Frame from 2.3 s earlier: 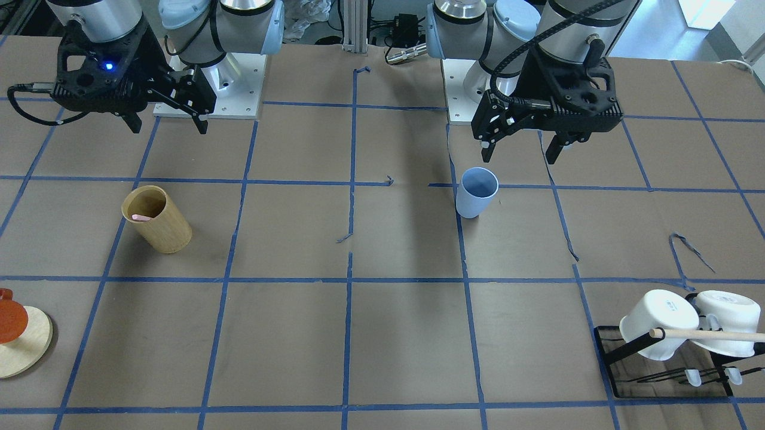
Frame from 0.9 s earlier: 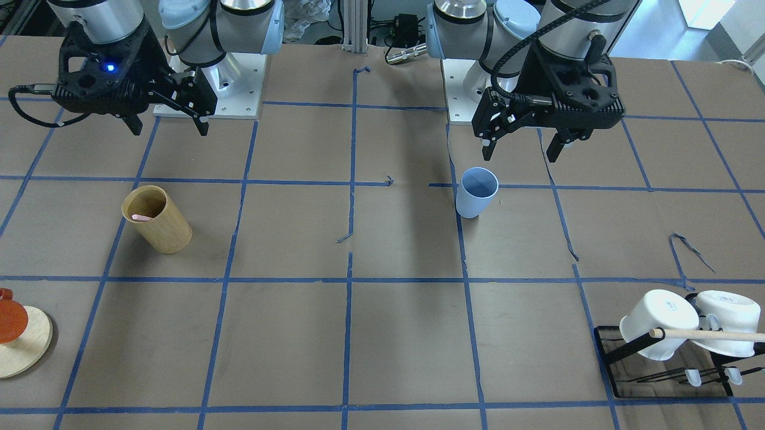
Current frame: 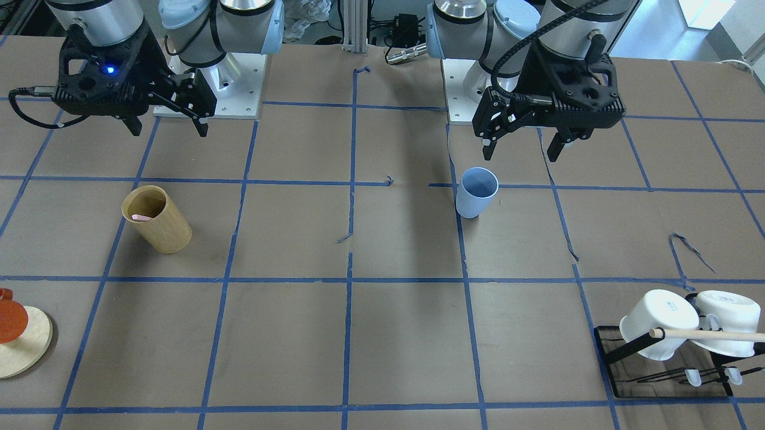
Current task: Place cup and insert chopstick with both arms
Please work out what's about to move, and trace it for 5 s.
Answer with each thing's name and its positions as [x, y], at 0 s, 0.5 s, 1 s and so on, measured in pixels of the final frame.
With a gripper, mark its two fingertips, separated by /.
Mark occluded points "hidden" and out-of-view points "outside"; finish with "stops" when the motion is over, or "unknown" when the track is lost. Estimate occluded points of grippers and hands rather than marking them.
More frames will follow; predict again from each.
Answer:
light blue cup: [476, 192] [476, 192] [476, 192] [476, 192] [476, 192] [476, 192] [476, 192] [475, 193] [473, 195] [445, 197] [406, 197]
pink chopstick: [154, 223] [154, 223] [154, 223] [154, 223] [154, 223] [154, 223] [154, 223] [152, 224] [147, 224] [141, 217] [134, 206]
robot's left gripper: [548, 158]/[490, 156] [548, 158]/[490, 156] [547, 157]/[489, 155] [537, 151]/[483, 146] [547, 163]/[497, 157] [533, 177]/[489, 172] [521, 183]/[482, 179] [506, 184]/[486, 182] [494, 187]/[492, 187] [468, 183]/[466, 183] [403, 180]/[401, 180]
robot's right gripper: [203, 134]/[142, 133] [205, 135]/[144, 134] [206, 138]/[145, 137] [186, 168]/[127, 167] [167, 213]/[107, 216] [167, 216]/[113, 219] [160, 220]/[126, 222] [144, 226]/[134, 227] [127, 229]/[121, 229] [96, 215]/[89, 216] [80, 194]/[73, 194]

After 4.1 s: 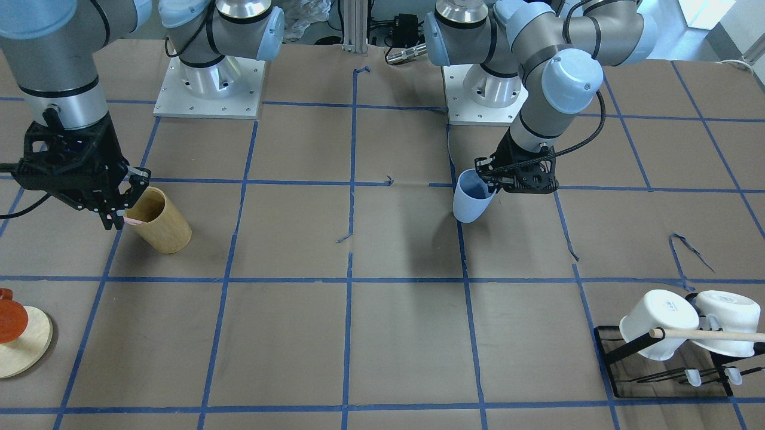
light blue cup: [472, 196] [434, 197] [395, 198] [362, 199] [357, 204] stops
pink chopstick: [146, 225] [139, 214] [132, 203] [129, 194] [148, 196] [198, 197] [247, 195] [298, 186] [348, 178] [351, 181] [355, 184]
robot's left gripper: [492, 188]/[490, 188] [446, 178]/[444, 178] [394, 181]/[392, 181] [377, 187]/[375, 187] [376, 188]/[370, 188] [402, 184]/[374, 182] [490, 170]/[445, 163] [534, 159]/[486, 151] [541, 161]/[492, 153] stops
robot's right gripper: [120, 228]/[114, 228] [87, 208]/[80, 208] [82, 193]/[75, 193] [102, 195]/[95, 195] [115, 196]/[109, 196] [159, 192]/[152, 192] [231, 186]/[225, 186] [317, 171]/[311, 171] [343, 170]/[337, 171] [356, 168]/[351, 168] [353, 174]/[348, 174]

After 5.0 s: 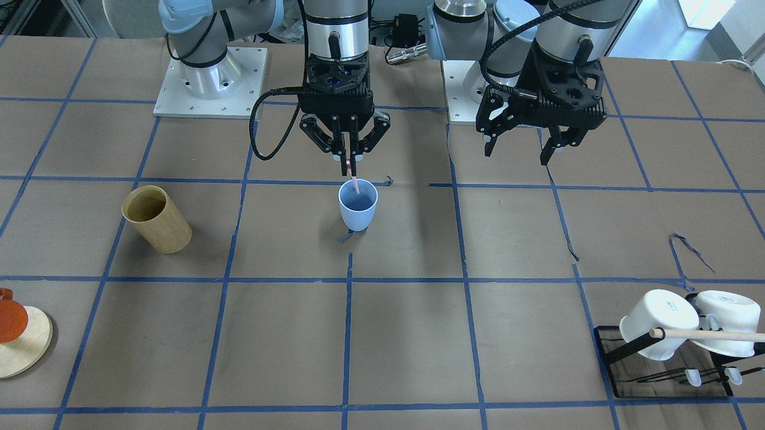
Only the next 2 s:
pink chopstick: [355, 184] [357, 194] [359, 203] [361, 211] [361, 211]
robot's right gripper: [353, 174]/[348, 174] [360, 176]/[343, 176] [360, 169]/[303, 168] [270, 174]/[208, 167] [219, 162]/[158, 154]

